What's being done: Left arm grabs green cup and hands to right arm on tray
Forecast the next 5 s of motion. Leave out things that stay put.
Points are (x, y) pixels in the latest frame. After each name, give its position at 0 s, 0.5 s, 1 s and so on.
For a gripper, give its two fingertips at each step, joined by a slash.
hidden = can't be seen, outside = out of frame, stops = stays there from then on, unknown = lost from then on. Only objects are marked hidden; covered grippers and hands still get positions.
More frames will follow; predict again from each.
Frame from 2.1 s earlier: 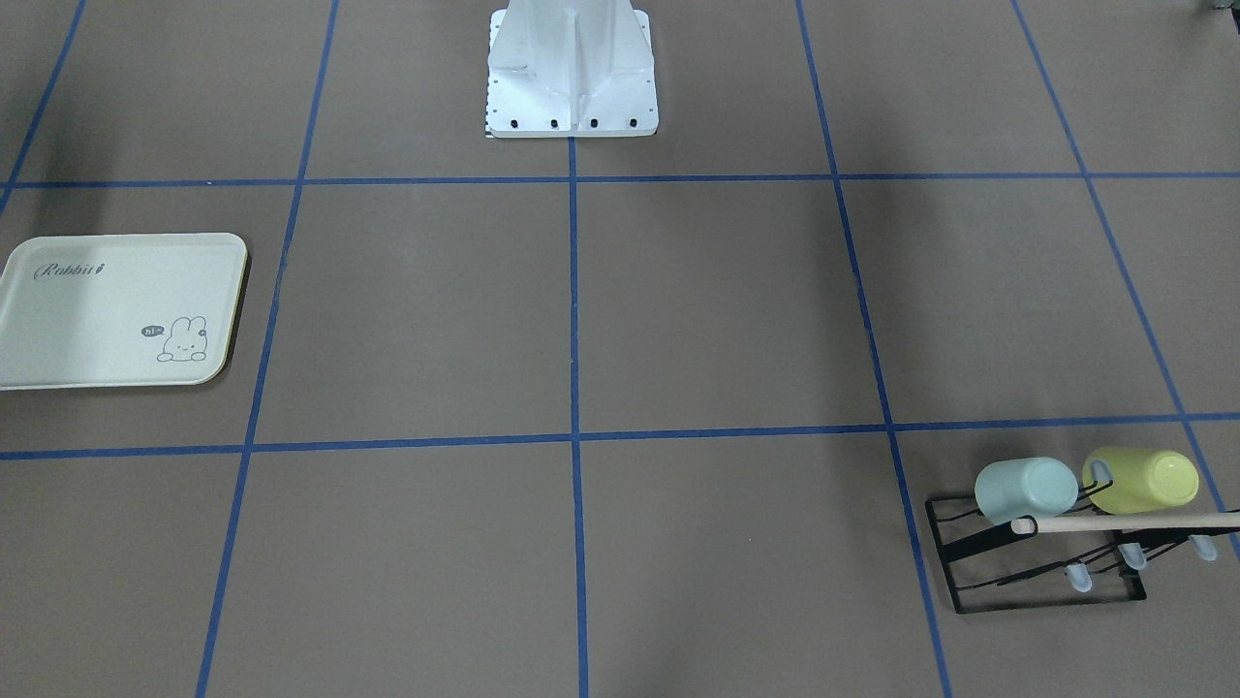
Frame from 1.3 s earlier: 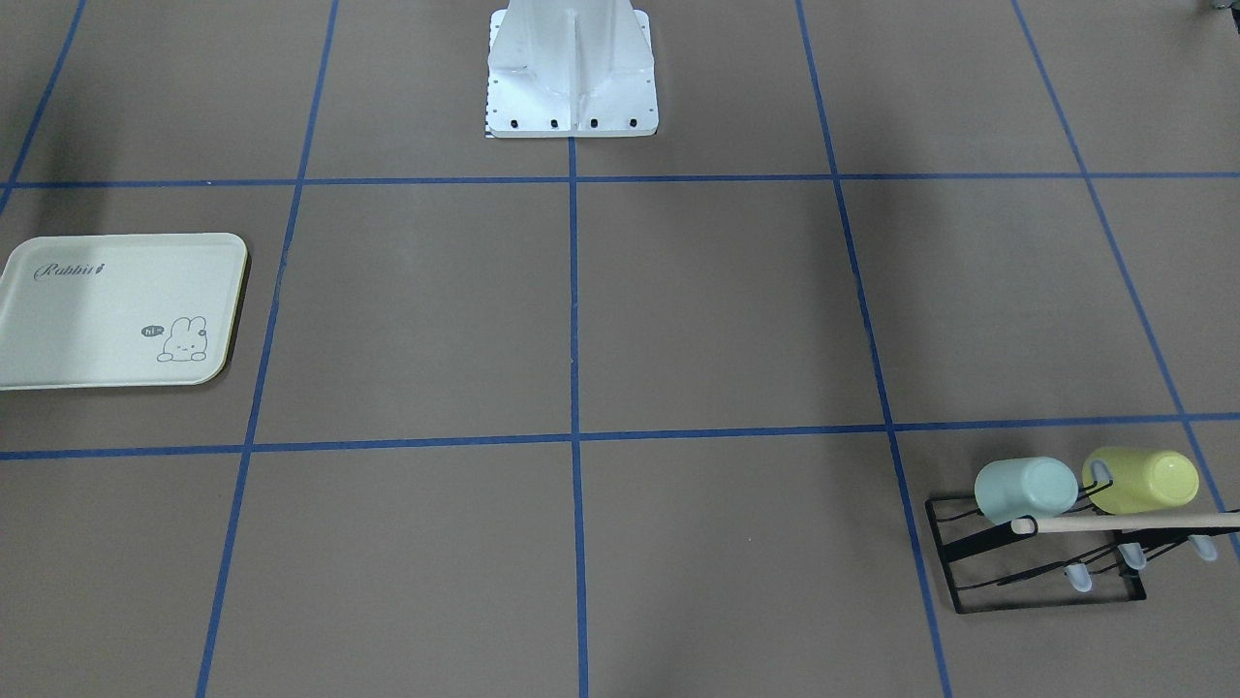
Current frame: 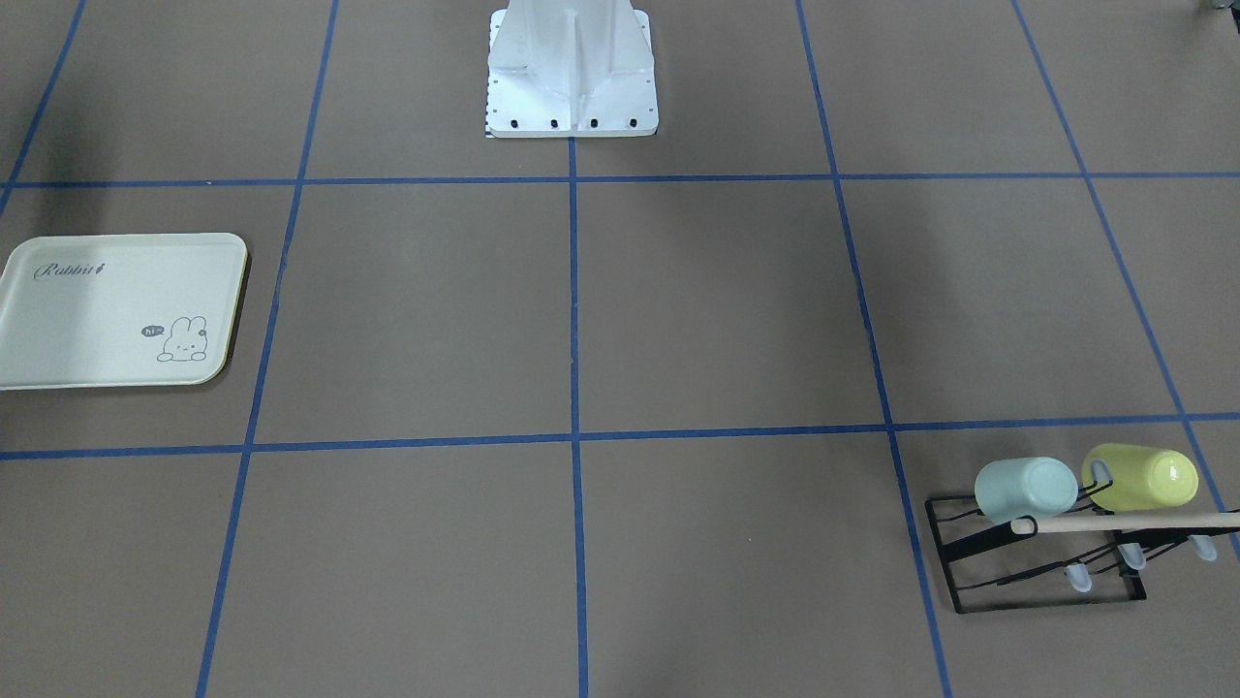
robot's left gripper: outside (1232, 421)/(1135, 396) (1150, 471)/(1052, 454) (1095, 472)/(1005, 455) (1074, 472)/(988, 455) (1069, 483)/(983, 466) (1071, 487)/(985, 470) (1066, 488)/(990, 473) (1062, 488)/(990, 475) (1059, 490)/(995, 478) (1065, 492)/(1004, 480)

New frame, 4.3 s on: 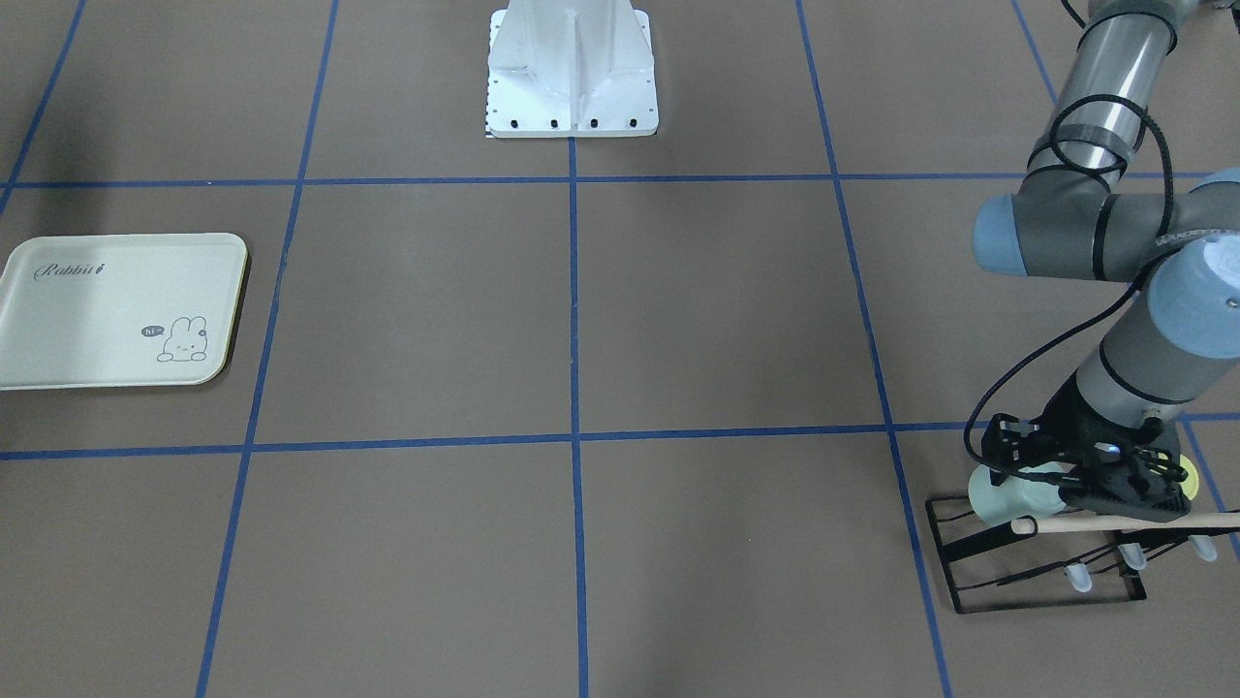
pale green cup: (1021, 493) (1030, 490) (1039, 488) (1042, 472) (1031, 441) (1000, 439) (934, 391) (858, 328) (781, 266) (720, 200) (666, 133)
robot's left gripper: (1056, 490)/(993, 477) (1062, 491)/(1001, 480) (1074, 491)/(1010, 478) (1085, 468)/(1017, 454) (1074, 432)/(1004, 419) (1040, 427)/(976, 417) (957, 397)/(905, 381) (863, 318)/(821, 296) (802, 257)/(765, 231) (758, 208)/(729, 176) (693, 143)/(669, 103)
robot's right gripper: outside outside outside outside outside outside outside (34, 272)/outside (140, 274)/(98, 292) (277, 233)/(249, 268) (331, 111)/(326, 181)

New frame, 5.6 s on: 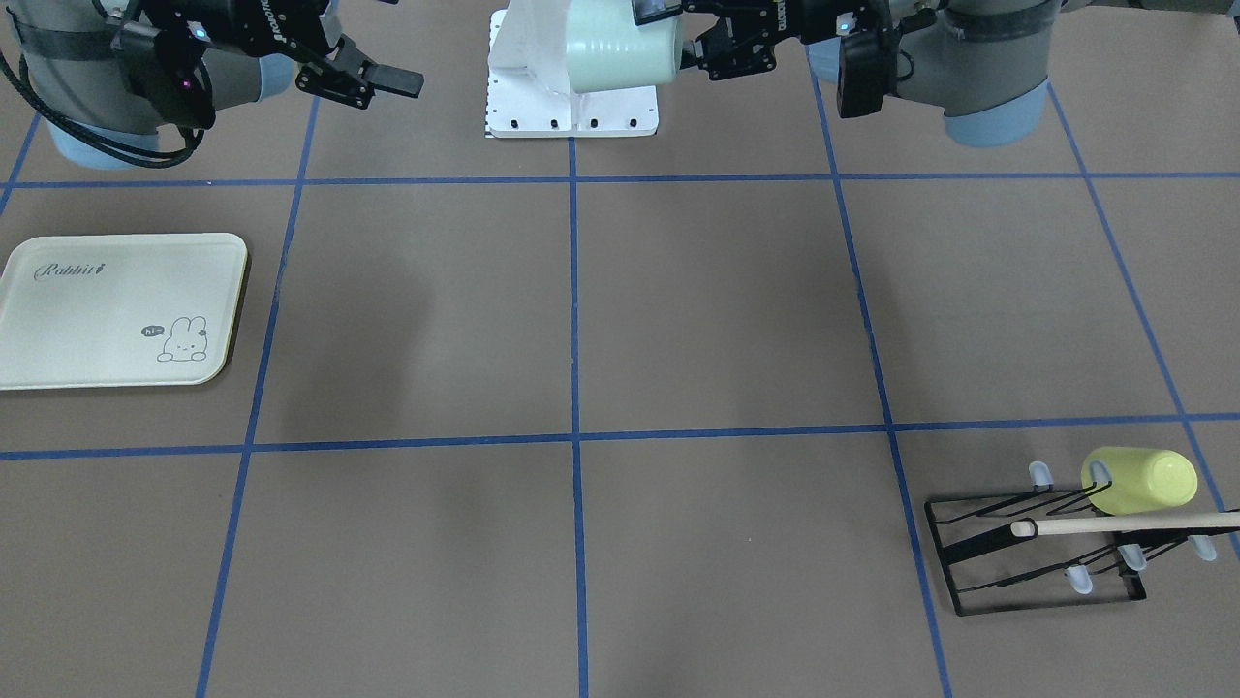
pale green cup: (622, 43) (615, 22) (609, 25) (603, 31) (599, 31) (596, 31) stops
robot's left gripper: (650, 65)/(633, 19) (637, 38)/outside (632, 55)/(623, 11) (627, 54)/(618, 10) (623, 52)/(614, 8) (620, 53)/(610, 10) (619, 53)/(608, 10) (617, 47)/(607, 3) (615, 37)/outside stops
robot's right gripper: outside/(421, 86) outside/(459, 48) outside/(492, 32) outside/(514, 37) outside/(521, 36) outside/(532, 32) outside/(550, 30) outside/(563, 25) outside/(567, 22) outside/(575, 6) outside/(577, 1)

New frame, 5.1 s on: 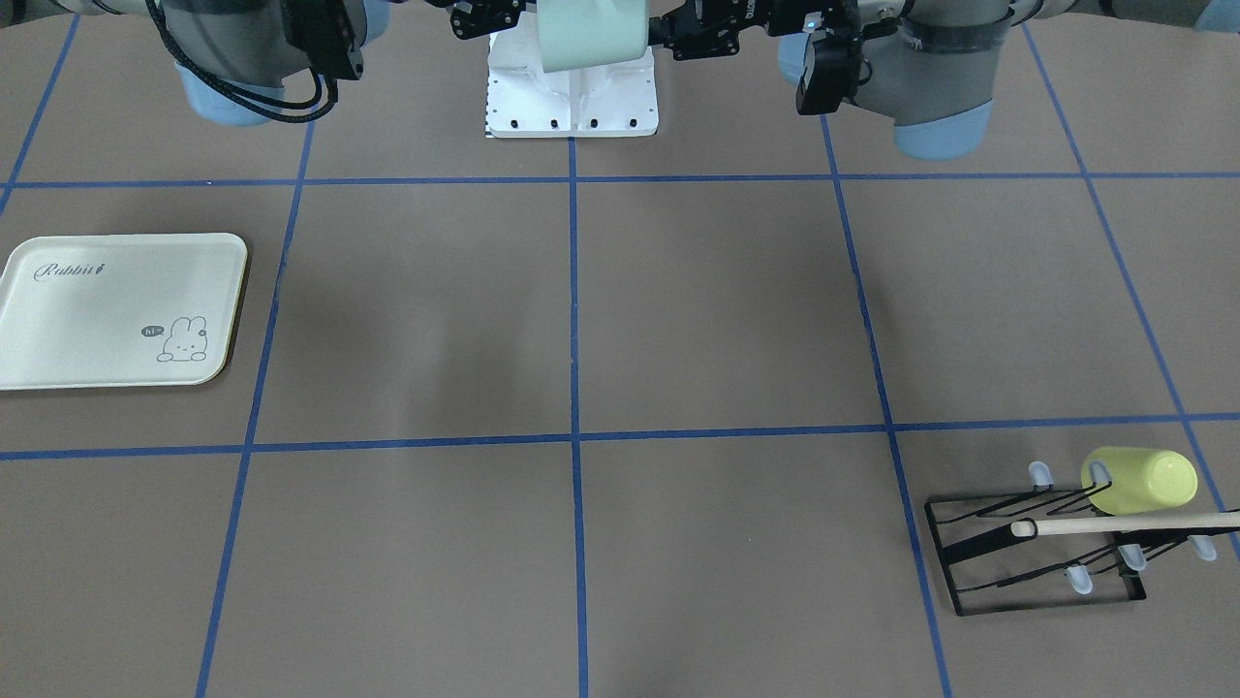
pale green cup: (591, 23) (577, 25) (528, 72) (446, 166) (363, 260) (268, 270) (170, 267) (93, 270) (76, 286) (71, 298) (85, 303)
robot's left gripper: (617, 38)/outside (628, 52)/outside (641, 78)/(627, 14) (654, 130)/(635, 74) (688, 210)/(652, 165) (765, 287)/(713, 253) (899, 326)/(835, 298) (1093, 313)/(1019, 286) outside/(1210, 248) outside outside
robot's right gripper: outside outside (529, 32)/(529, 35) (472, 159)/(472, 160) (373, 254)/(372, 254) (285, 290)/(283, 290) (182, 268)/(180, 268) (123, 263)/(120, 263) (97, 276)/(94, 276) (98, 299)/(96, 299) (119, 307)/(115, 307)

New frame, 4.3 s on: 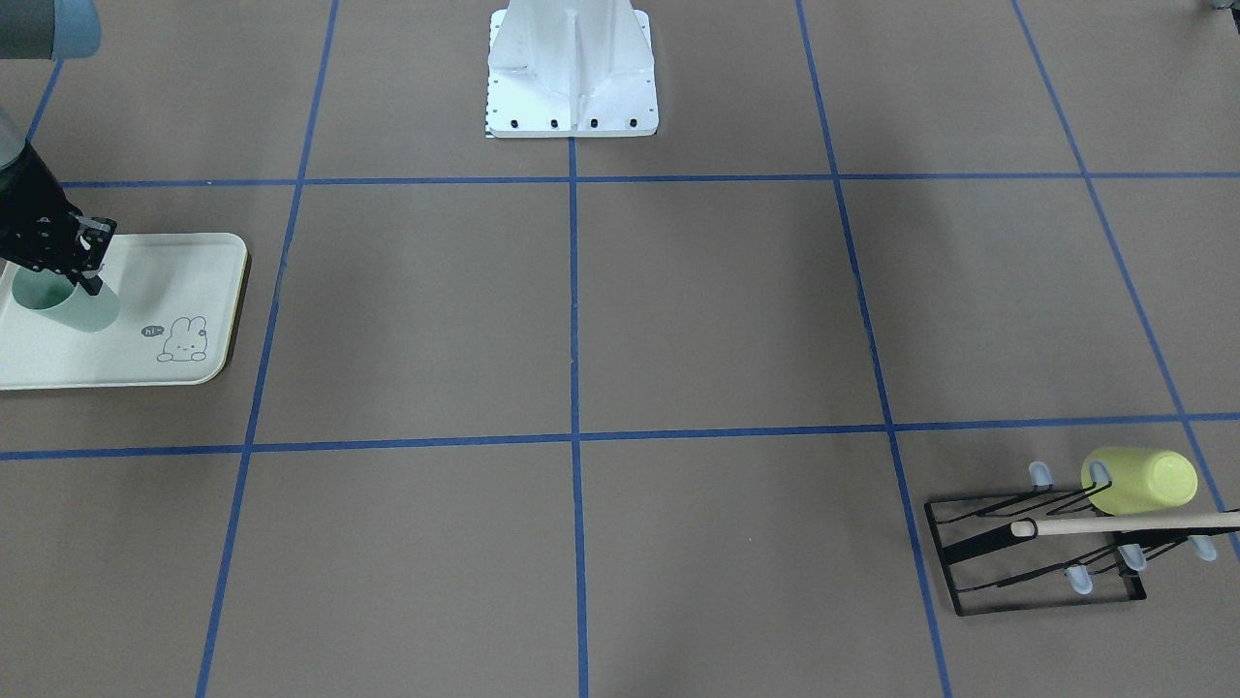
pale green cup: (66, 297) (80, 301) (94, 306) stops
robot's right gripper: (95, 289)/(92, 289) (112, 307)/(110, 307) (136, 305)/(104, 306) (104, 292)/(20, 299) outside outside outside stops

